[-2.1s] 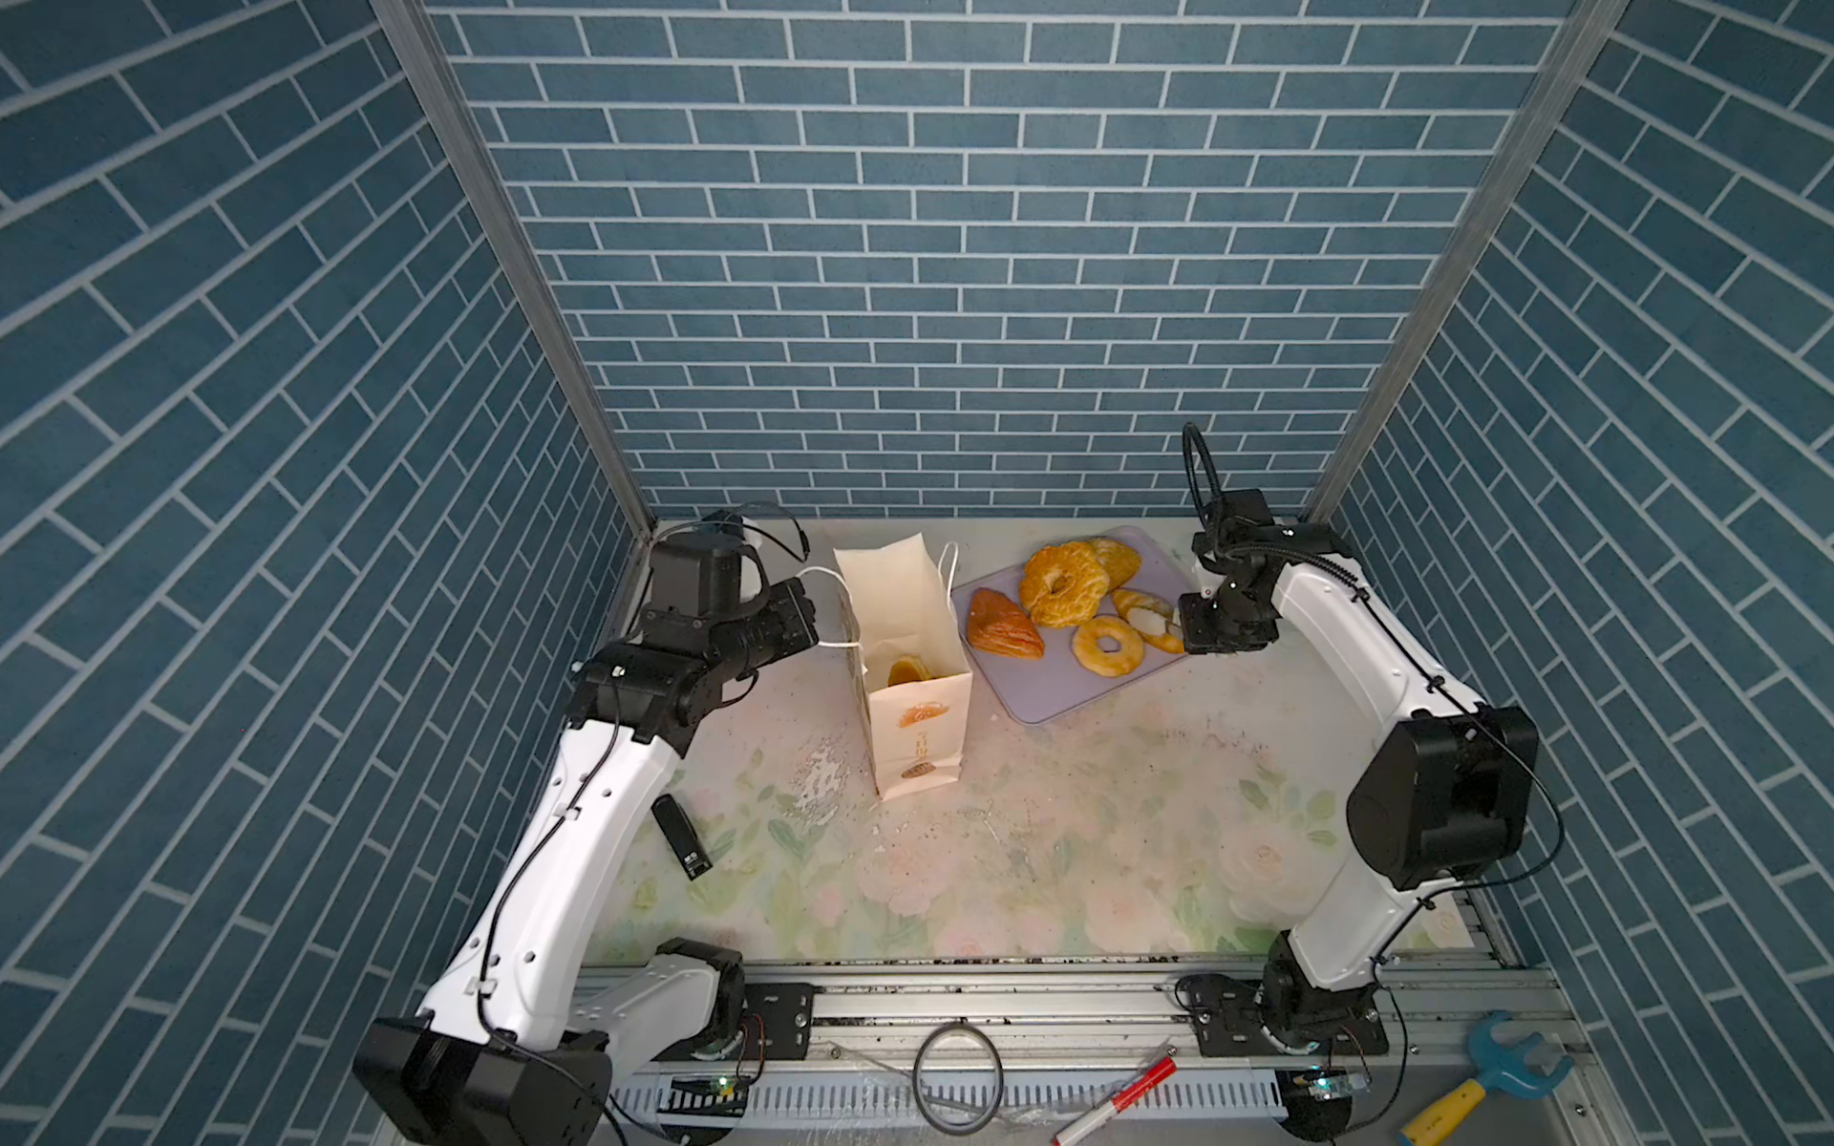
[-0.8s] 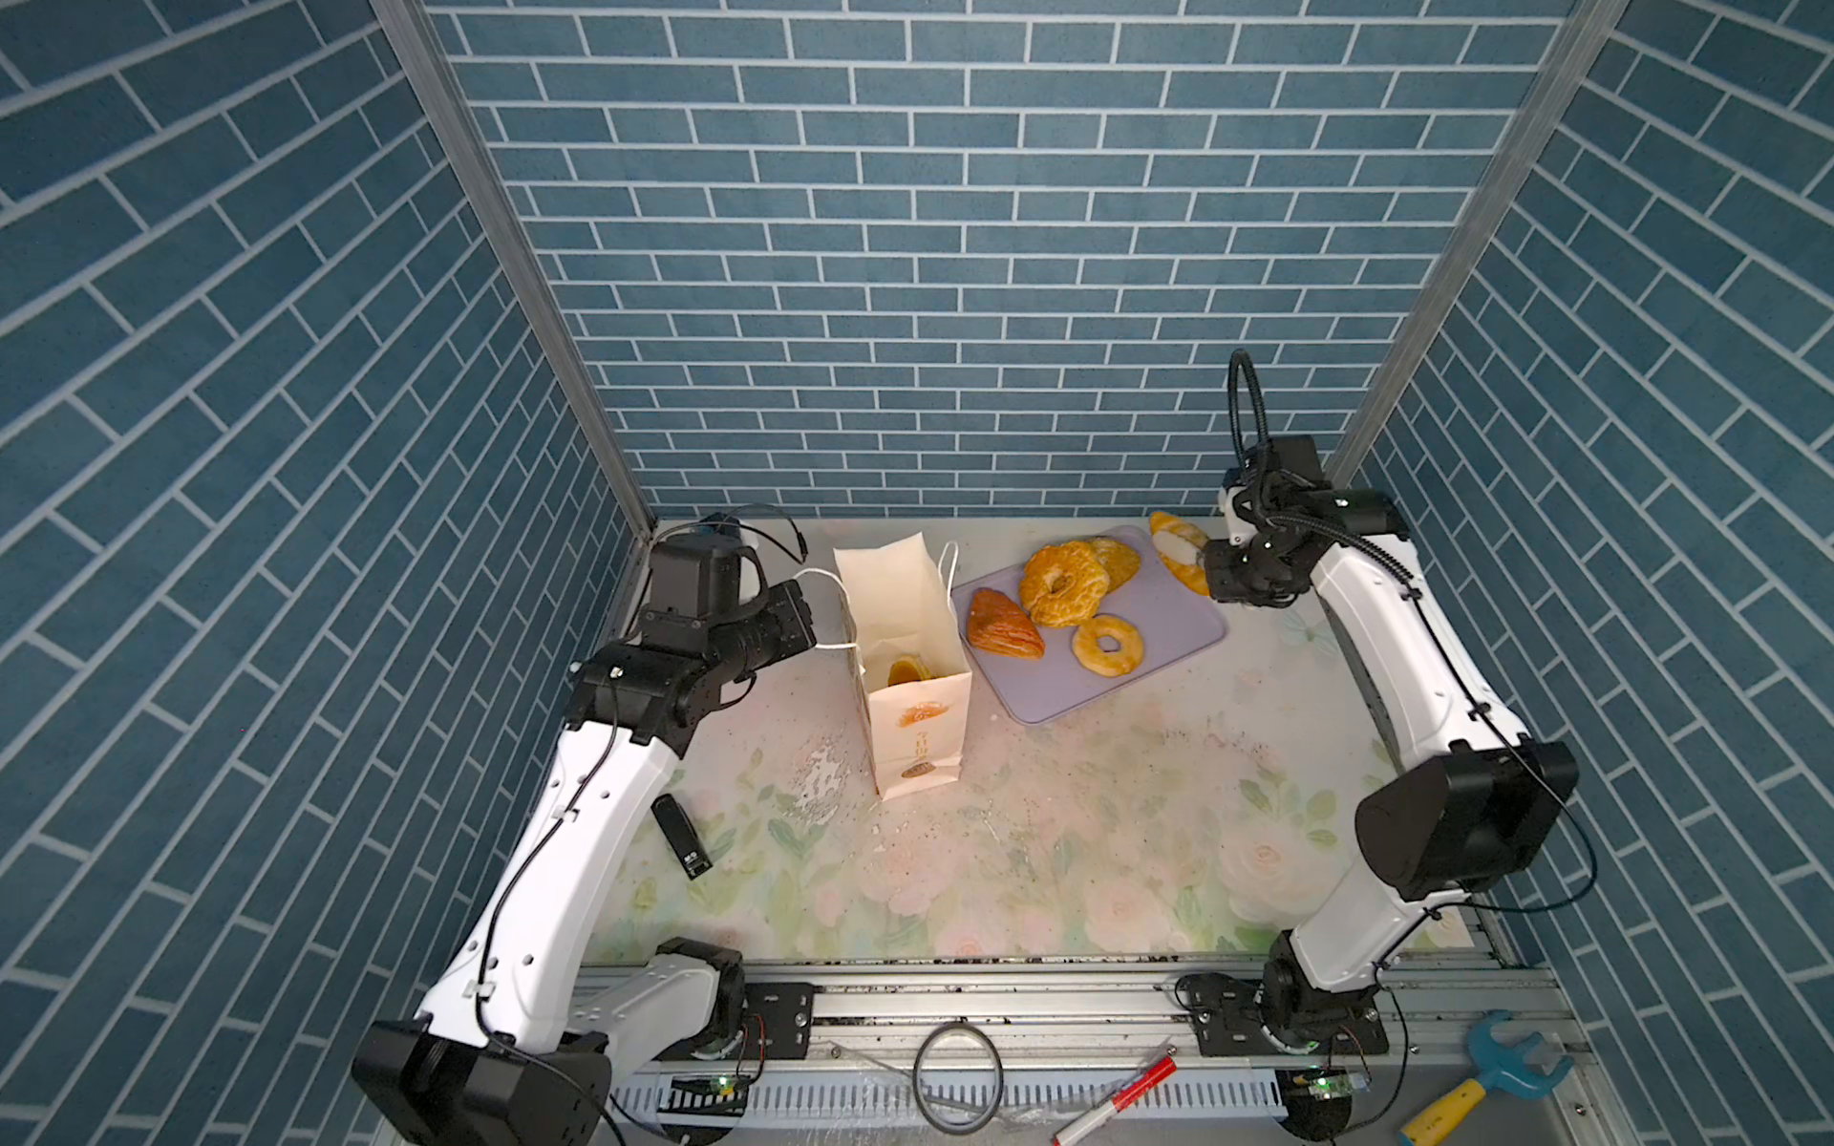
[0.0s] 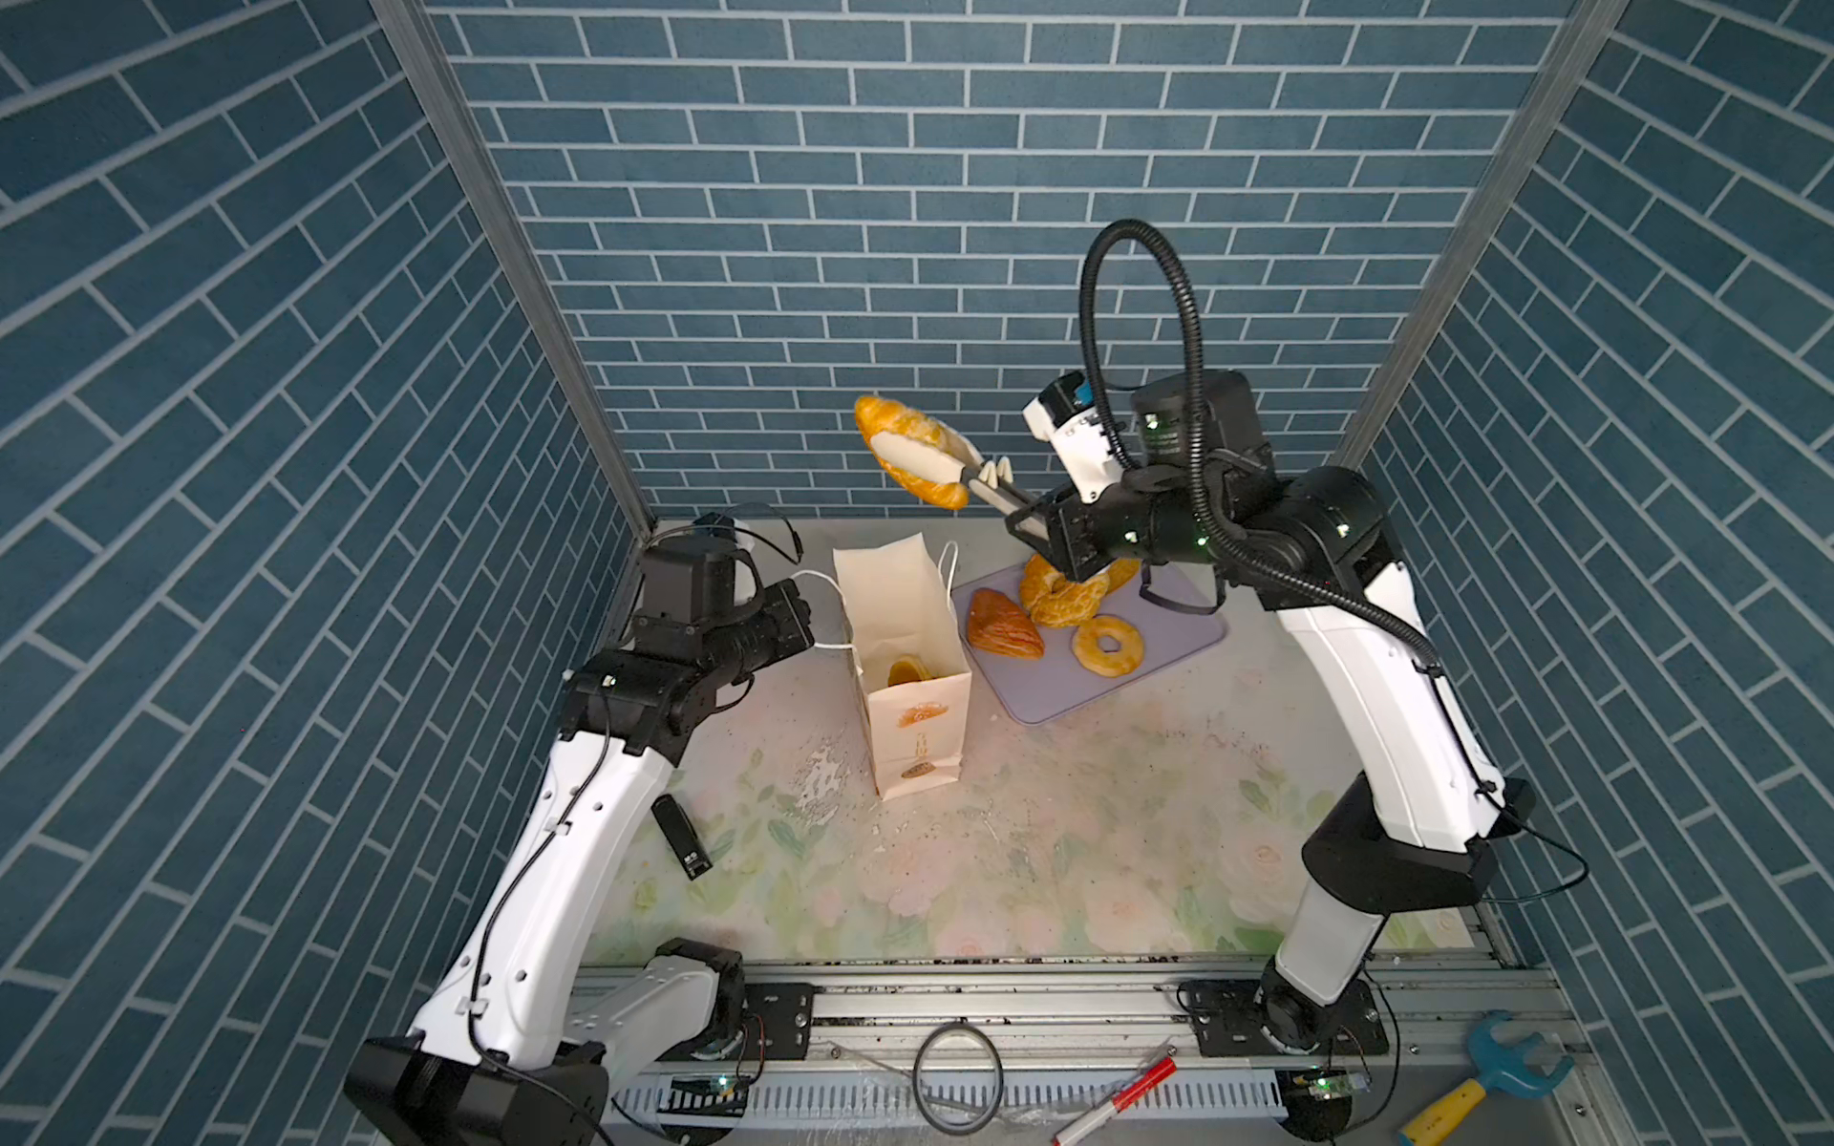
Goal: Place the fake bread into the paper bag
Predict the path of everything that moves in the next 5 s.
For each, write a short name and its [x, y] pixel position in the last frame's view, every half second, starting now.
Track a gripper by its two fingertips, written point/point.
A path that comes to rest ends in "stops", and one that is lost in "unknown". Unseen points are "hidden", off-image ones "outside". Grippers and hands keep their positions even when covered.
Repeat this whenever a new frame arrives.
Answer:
long bread roll: [914, 450] [854, 556] [891, 599] [902, 588] [894, 670] stops
small smooth ring bread: [1106, 645] [1106, 645] [1106, 645] [1106, 645] [1106, 645] [1106, 645] [1106, 645] [1106, 645] [1114, 638] [1114, 603] [1069, 468]
metal tongs with white tips: [974, 481] [920, 570] [943, 610] [948, 602] [949, 562] [1043, 501] [1169, 599] [1156, 633] [1157, 635] [1160, 607] [1141, 507]
robot's right gripper: [1009, 524]/[1029, 512] [954, 601]/[971, 587] [970, 636]/[988, 622] [981, 632]/[1003, 616] [973, 596]/[1001, 574] [1068, 539]/[1102, 521] [1175, 633]/[1209, 628] [1161, 662]/[1188, 660] [1161, 666]/[1180, 664] [1186, 647]/[1204, 646] [1188, 545]/[1208, 541]

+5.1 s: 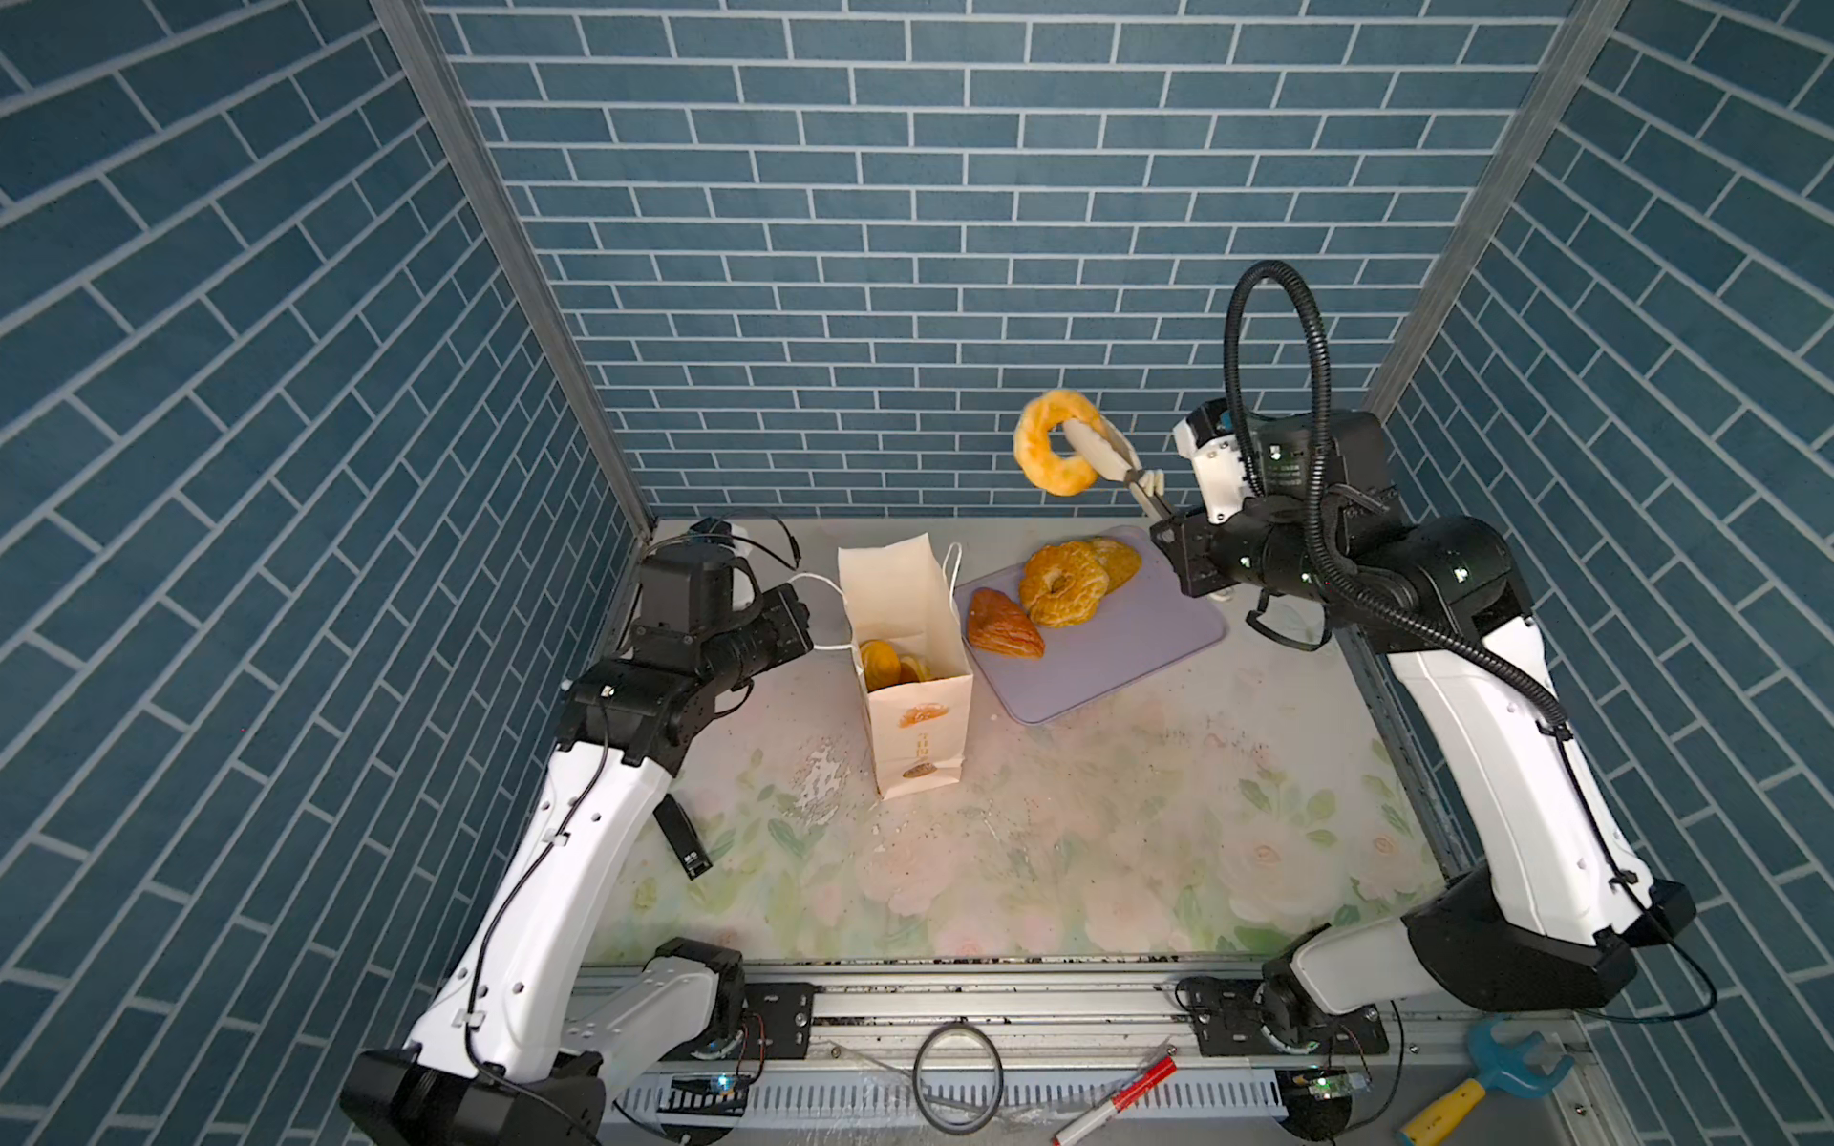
small smooth ring bread: [1060, 441] [881, 518] [861, 572] [891, 593] [905, 613] [921, 647] [903, 656] stops
metal tongs with white tips: [1138, 487] [973, 540] [946, 579] [962, 595] [967, 592] [984, 545] [1072, 508] [1052, 582] [1033, 609] [1030, 620] [1044, 611]
robot's right gripper: [1155, 533]/[1175, 526] [988, 574]/[1002, 558] [982, 619]/[996, 603] [1003, 629]/[1017, 613] [1009, 634]/[1026, 613] [1007, 574]/[1030, 550] [1106, 540]/[1132, 526] [1068, 606]/[1090, 595] [1049, 634]/[1071, 624] [1043, 648]/[1067, 636] [1050, 654]/[1068, 646]

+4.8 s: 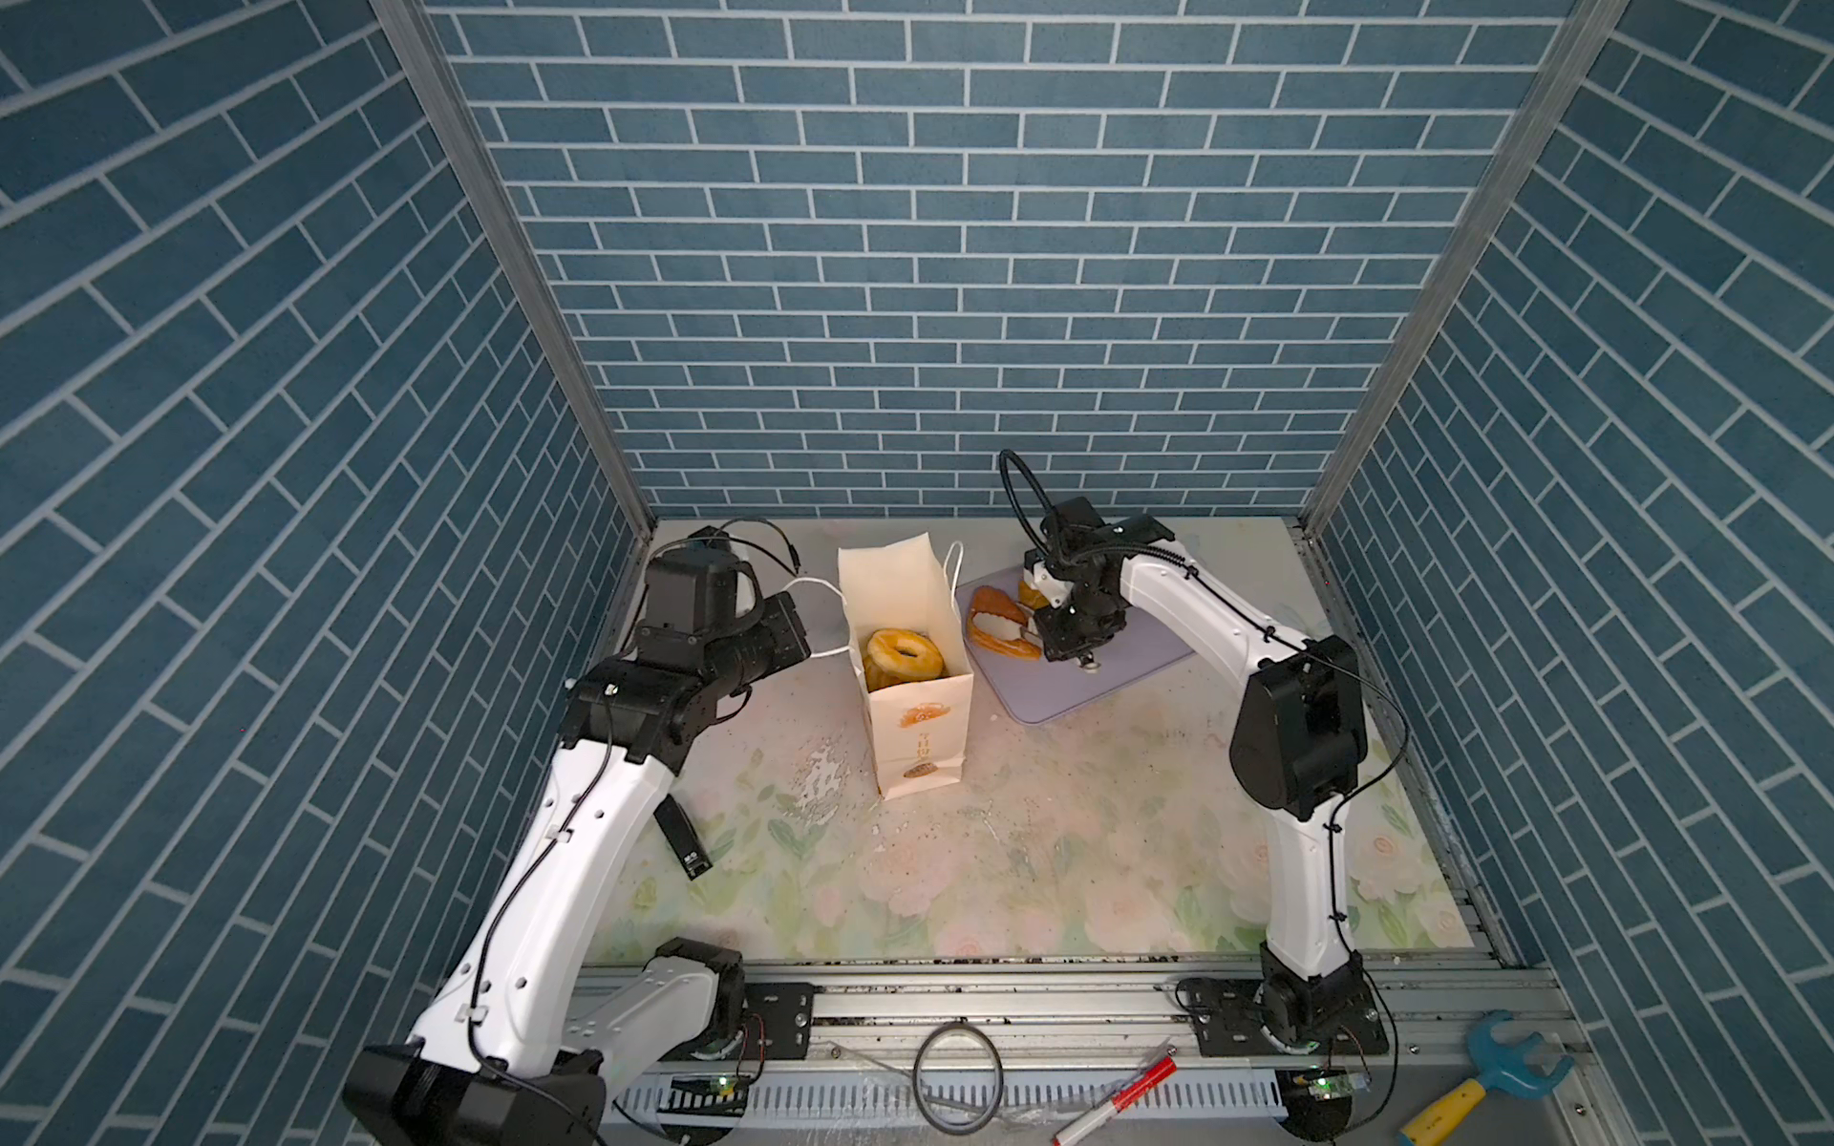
orange triangular pastry: [1000, 622] [1025, 566] [959, 449] [874, 549] [893, 587] hidden hidden hidden hidden hidden hidden
metal tongs with white tips: [1032, 627] [1070, 577] [1032, 486] [946, 570] [947, 602] [951, 573] [1052, 512] [1125, 551] [1123, 583] [1104, 585] [1111, 572]
robot's right gripper: [1047, 657]/[1066, 649] [1079, 608]/[1097, 602] [1066, 508]/[1085, 498] [971, 602]/[987, 589] [983, 631]/[999, 616] [986, 608]/[1014, 584] [1066, 532]/[1099, 517] [1146, 588]/[1178, 587] [1117, 610]/[1147, 612] [1105, 608]/[1124, 610] [1109, 604]/[1126, 606]

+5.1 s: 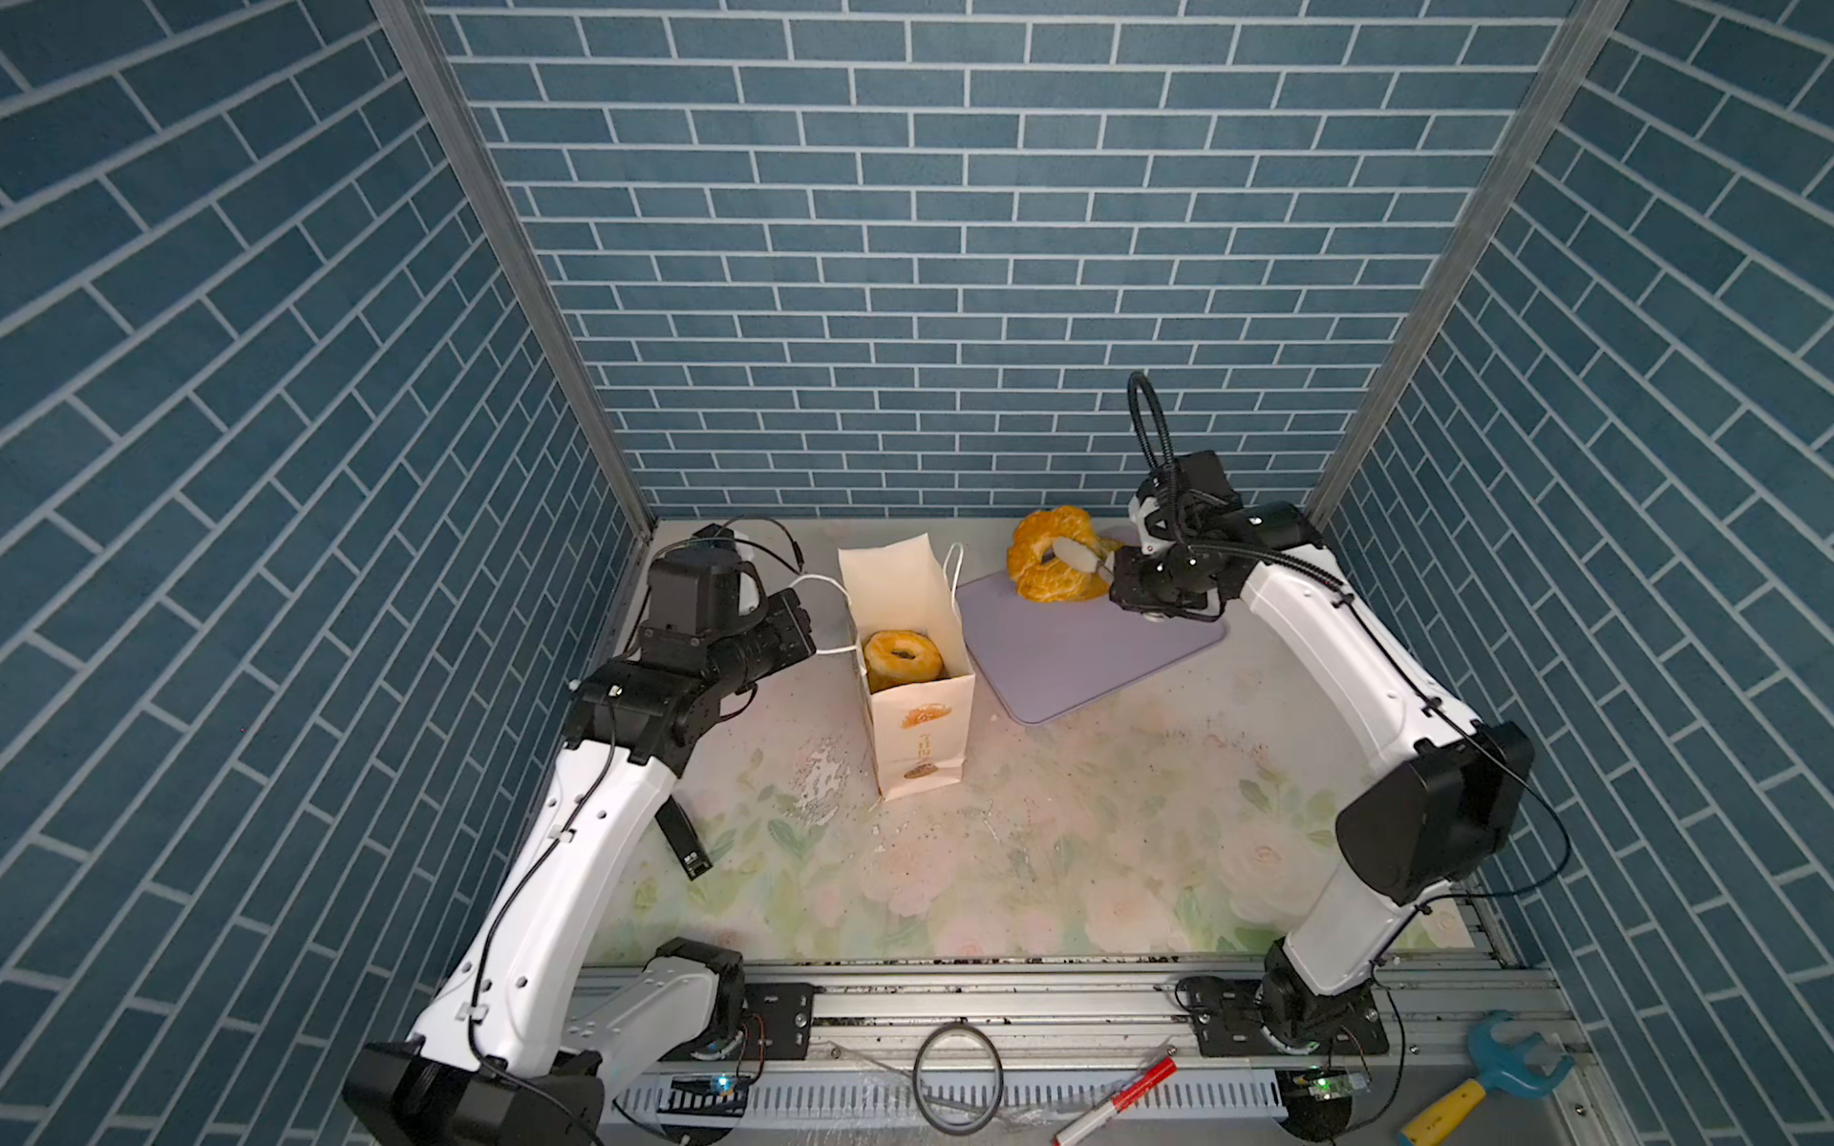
large braided ring bread: [1057, 556] [991, 435] [908, 510] [914, 564] [908, 647] stops
metal tongs with white tips: [1112, 570] [1086, 484] [994, 539] [986, 584] [969, 573] [1060, 530] [1160, 536] [1108, 560] [1092, 564] [1138, 584] [1126, 590]
robot's right gripper: [1114, 594]/[1132, 595] [1099, 525]/[1118, 521] [1020, 583]/[1040, 572] [1015, 622]/[1035, 608] [995, 613]/[1026, 589] [1097, 521]/[1131, 511] [1155, 563]/[1187, 565] [1095, 587]/[1125, 590] [1080, 588]/[1110, 591] [1137, 625]/[1167, 625] [1129, 612]/[1160, 609]

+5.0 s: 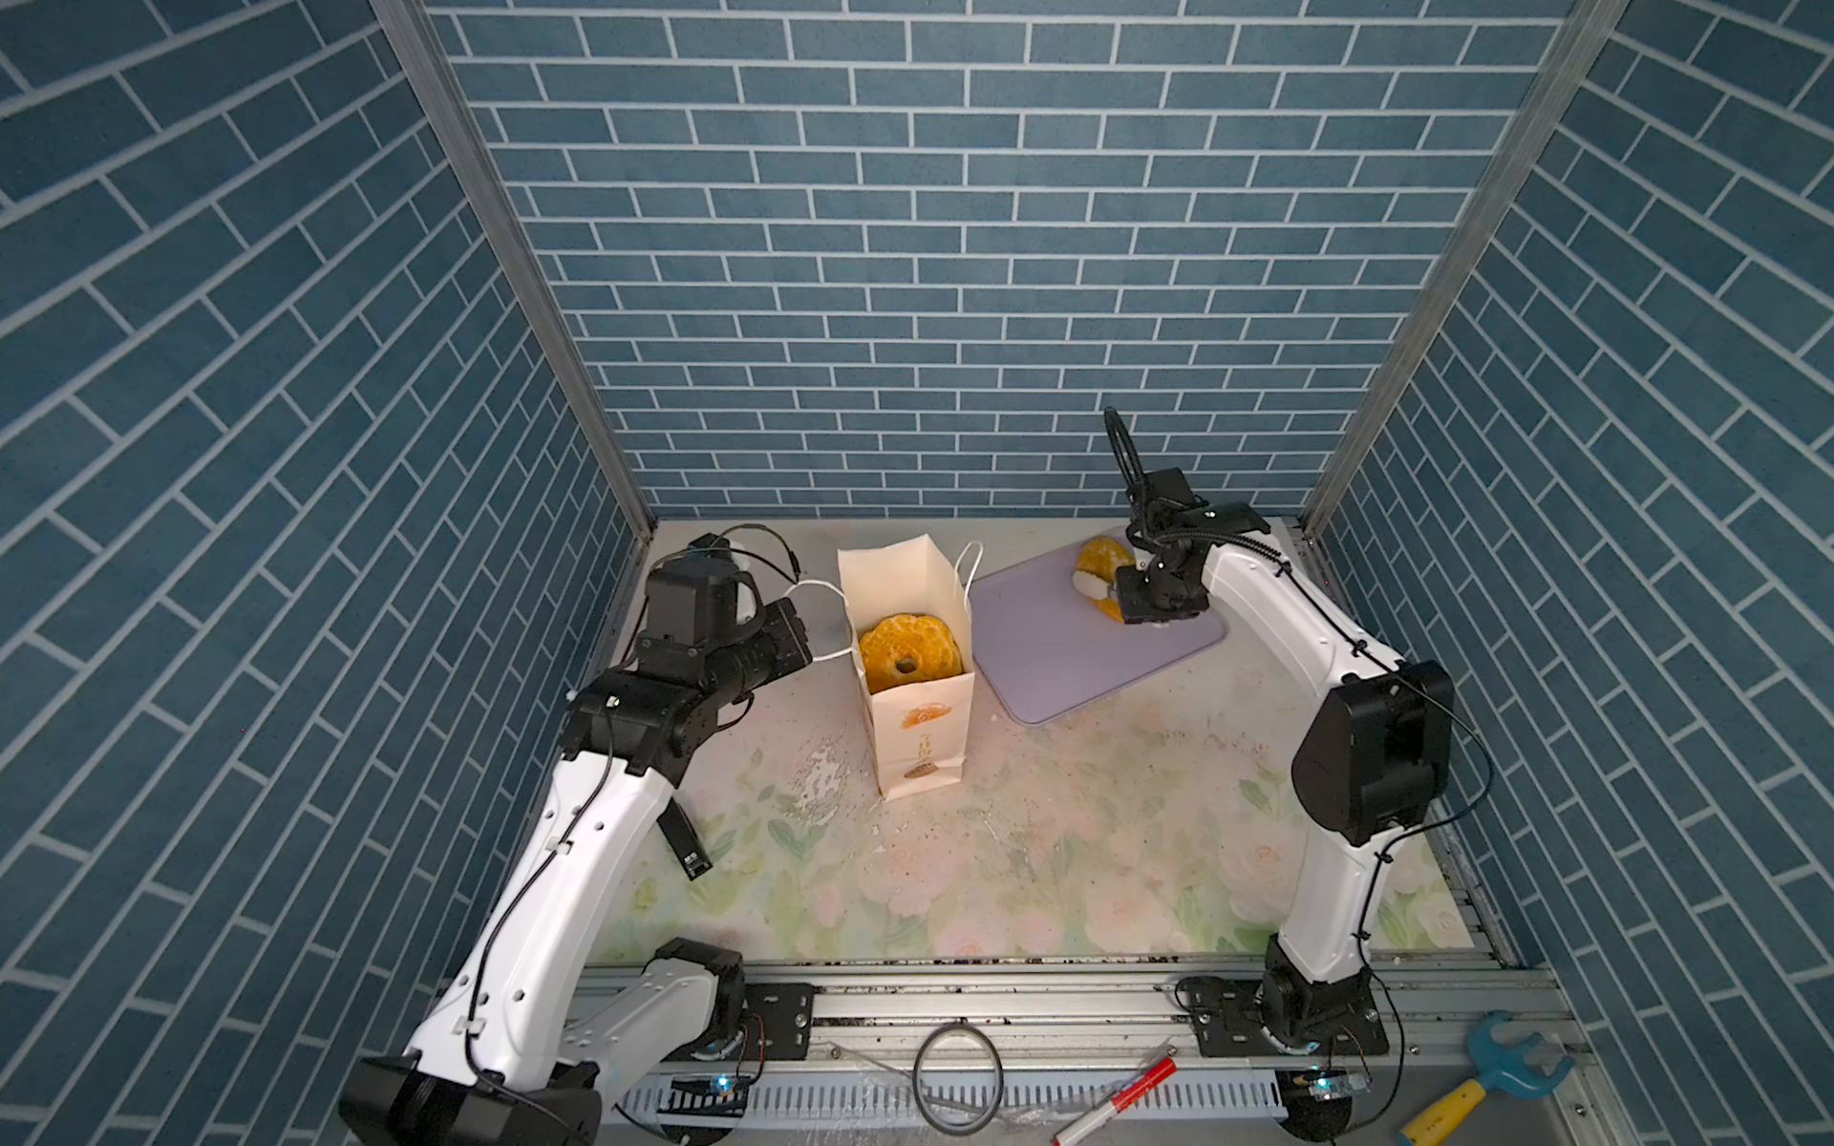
oval golden loaf: [1106, 576] [1109, 576] [1109, 578] [1097, 508] [962, 460] [902, 534] [884, 501] [885, 566] [902, 636] stops
metal tongs with white tips: [1126, 590] [1121, 587] [1128, 587] [1127, 533] [1012, 517] [957, 583] [947, 559] [942, 578] [947, 595] [1033, 516] [1240, 583]
robot's left gripper: [801, 625]/[801, 625] [802, 624]/[802, 624] [801, 622]/[801, 622] [803, 619]/[803, 619] [811, 614]/[811, 614] [813, 611]/[813, 611] [814, 610]/[814, 610] [815, 610]/[815, 610] [814, 607]/[814, 607] [807, 600]/[808, 600] [670, 573]/[722, 552]
robot's right gripper: [1129, 612]/[1160, 609] [1127, 608]/[1162, 603] [1131, 609]/[1156, 606] [1138, 566]/[1166, 562] [1038, 551]/[1068, 538] [987, 628]/[1014, 611] [978, 596]/[1007, 579] [962, 649]/[989, 630] [970, 660]/[1012, 632] [1023, 556]/[1066, 537] [1242, 598]/[1287, 599]

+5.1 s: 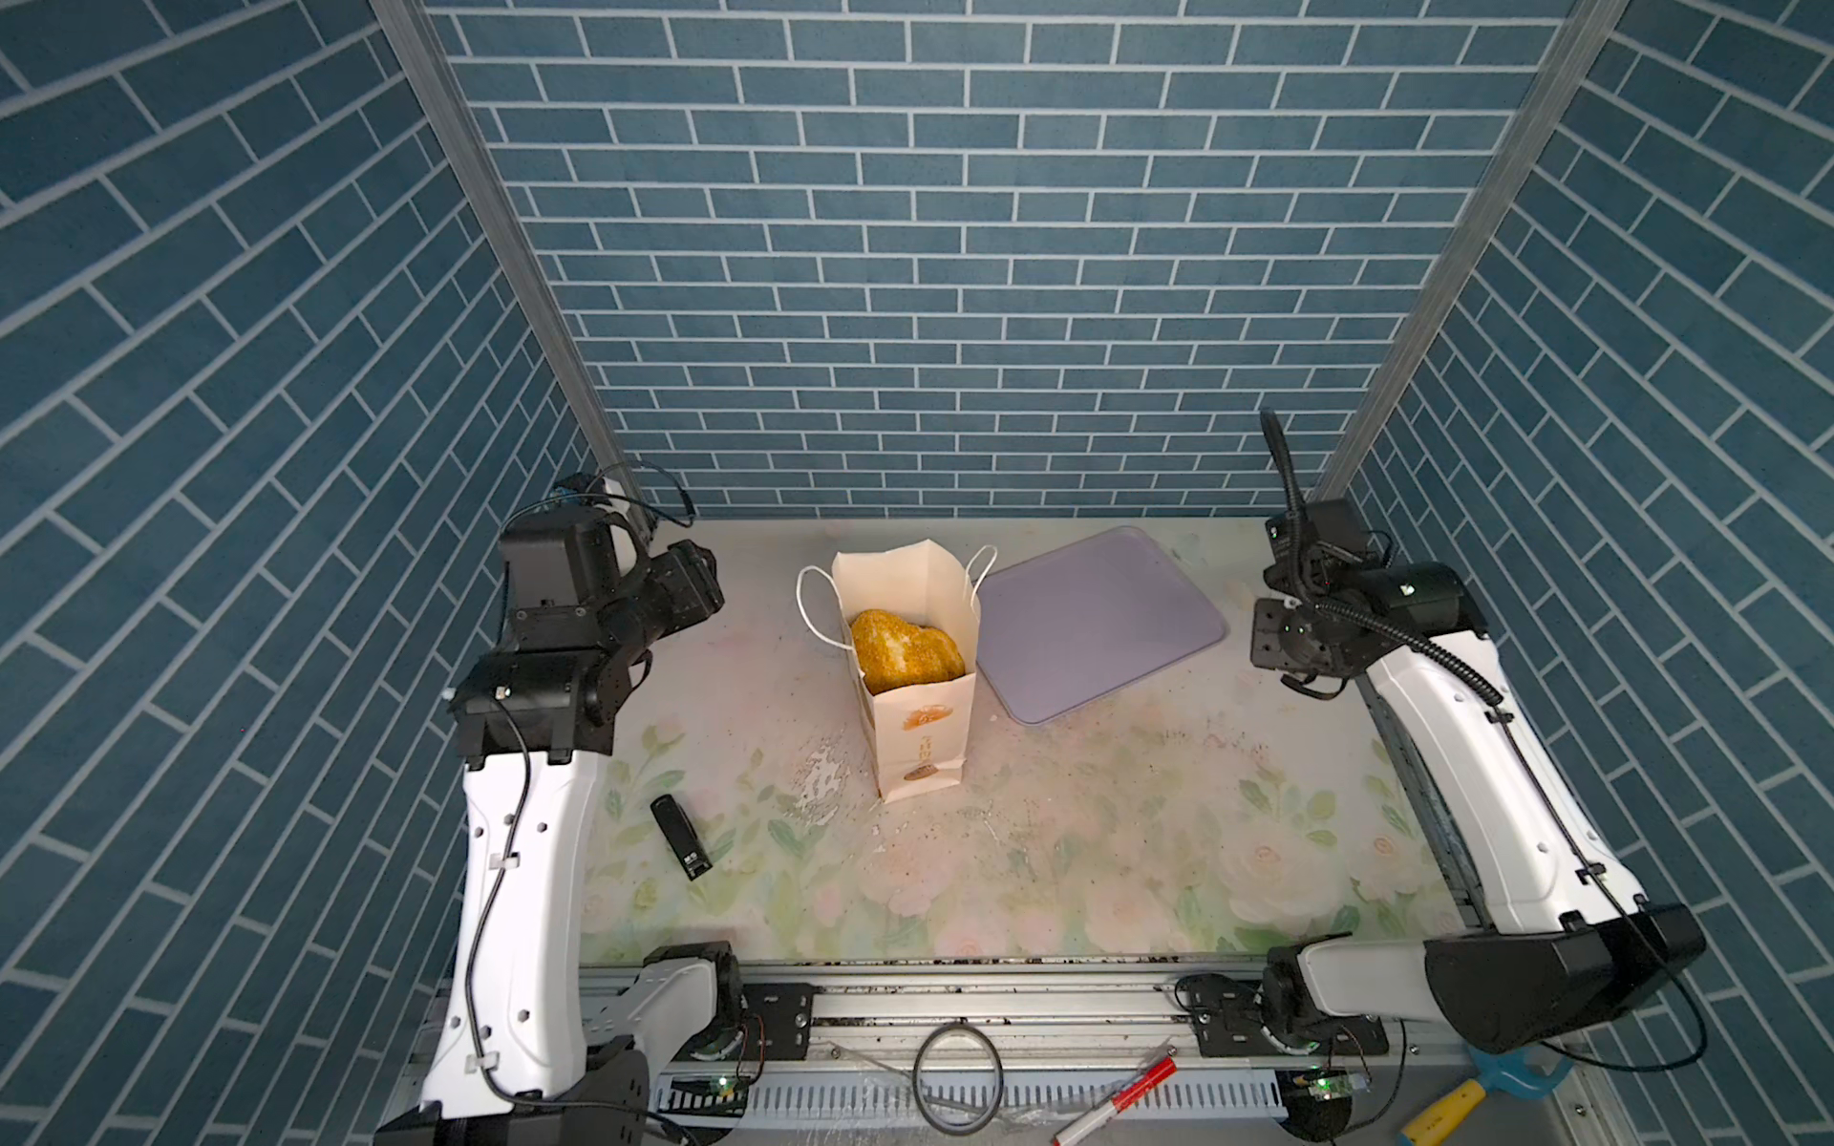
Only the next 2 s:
metal tongs with white tips: [1287, 605] [1239, 669] [1192, 733] stops
robot's left gripper: [660, 578]/[712, 557] [670, 598]/[721, 578] [686, 625]/[734, 605] [672, 711]/[725, 695] [696, 707]/[751, 702]
robot's right gripper: [1267, 644]/[1311, 649] [1236, 756]/[1275, 767] [1181, 749]/[1242, 774] [1242, 686]/[1318, 709] [1241, 689]/[1310, 708]

